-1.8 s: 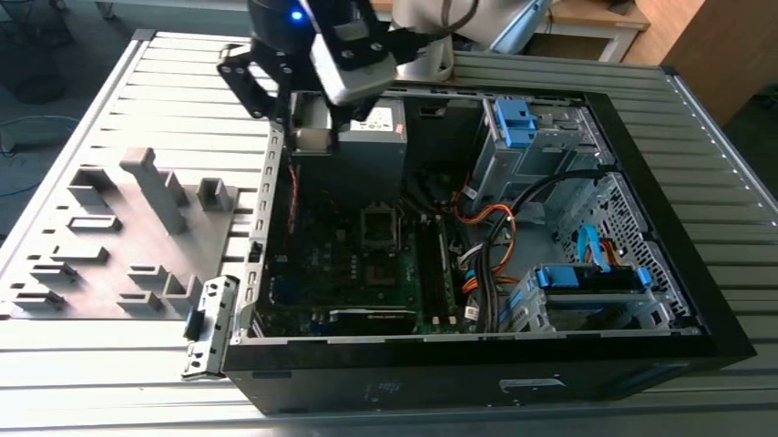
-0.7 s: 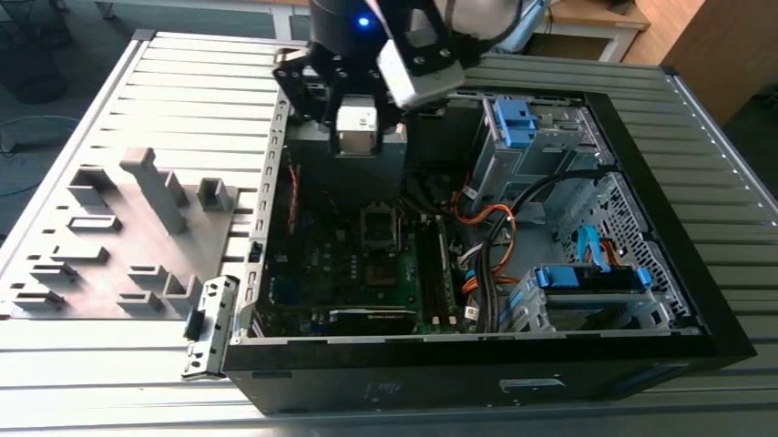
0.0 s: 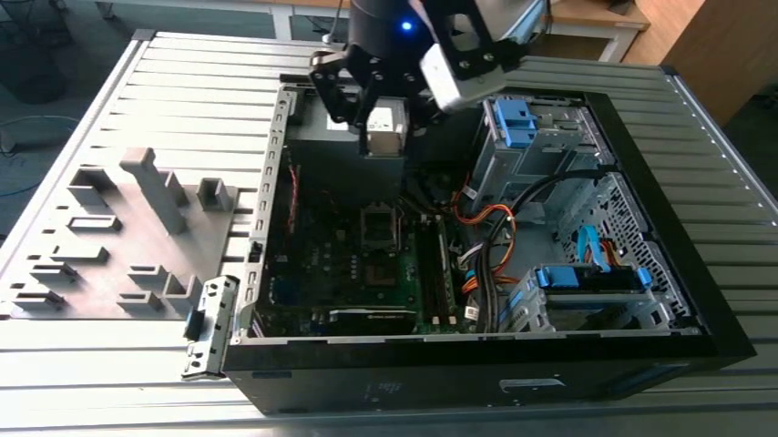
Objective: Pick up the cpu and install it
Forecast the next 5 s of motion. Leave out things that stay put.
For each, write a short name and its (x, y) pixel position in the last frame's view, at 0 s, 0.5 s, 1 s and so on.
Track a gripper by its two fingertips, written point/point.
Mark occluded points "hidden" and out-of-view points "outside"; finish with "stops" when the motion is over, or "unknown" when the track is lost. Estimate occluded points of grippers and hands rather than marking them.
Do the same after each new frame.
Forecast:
square silver CPU: (384, 144) (388, 145) (390, 146) (390, 147) (390, 151) (390, 159) (389, 166) (389, 171) (389, 175) stops
gripper: (405, 153)/(369, 152) (409, 153)/(373, 153) (409, 153)/(374, 153) (409, 155)/(373, 155) (409, 159)/(373, 159) (408, 166)/(373, 166) (408, 173)/(373, 173) (408, 179)/(373, 178) (408, 182)/(373, 182) stops

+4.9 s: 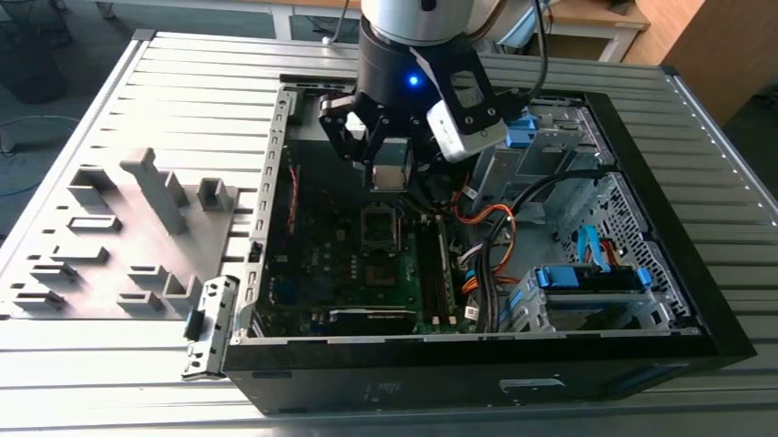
square silver CPU: (389, 178) (388, 182) (388, 185) (388, 186) (388, 188) (388, 189) (388, 195) (387, 199) stops
gripper: (408, 185)/(373, 185) (407, 189)/(373, 189) (407, 191)/(373, 191) (407, 191)/(373, 191) (407, 192)/(373, 192) (407, 196)/(373, 197) (406, 202)/(373, 202) (405, 206)/(372, 206) stops

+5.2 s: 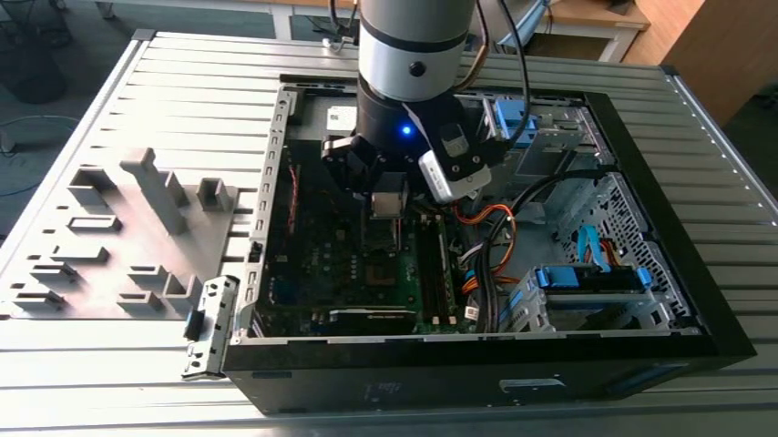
square silver CPU: (385, 205) (385, 208) (385, 211) (385, 213) (385, 215) (385, 220) (385, 225) (385, 229) (385, 234) (385, 238) (385, 243)
gripper: (405, 211)/(373, 212) (405, 214)/(373, 214) (405, 217)/(373, 218) (405, 218)/(373, 219) (405, 221)/(374, 221) (404, 225)/(374, 226) (404, 230)/(374, 231) (404, 235)/(374, 236) (404, 242)/(374, 242) (404, 249)/(374, 250) (403, 254)/(373, 255)

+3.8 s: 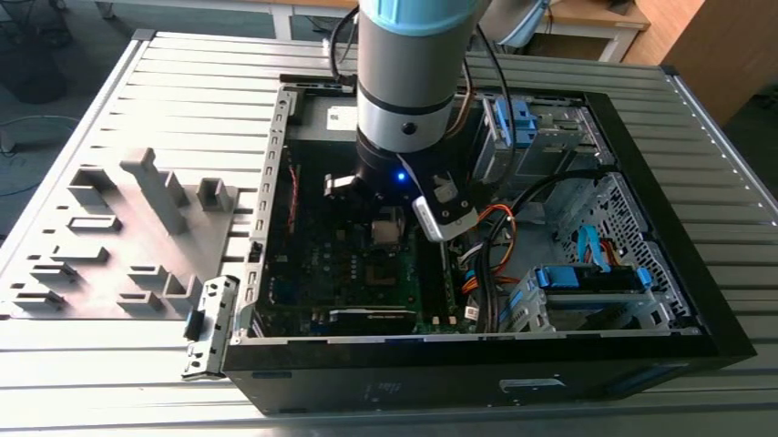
square silver CPU: (385, 232) (385, 236) (385, 241) (385, 246) (384, 250) stops
gripper: (404, 239)/(374, 239) (404, 245)/(374, 246) (404, 253)/(373, 254) (403, 256)/(373, 257) stops

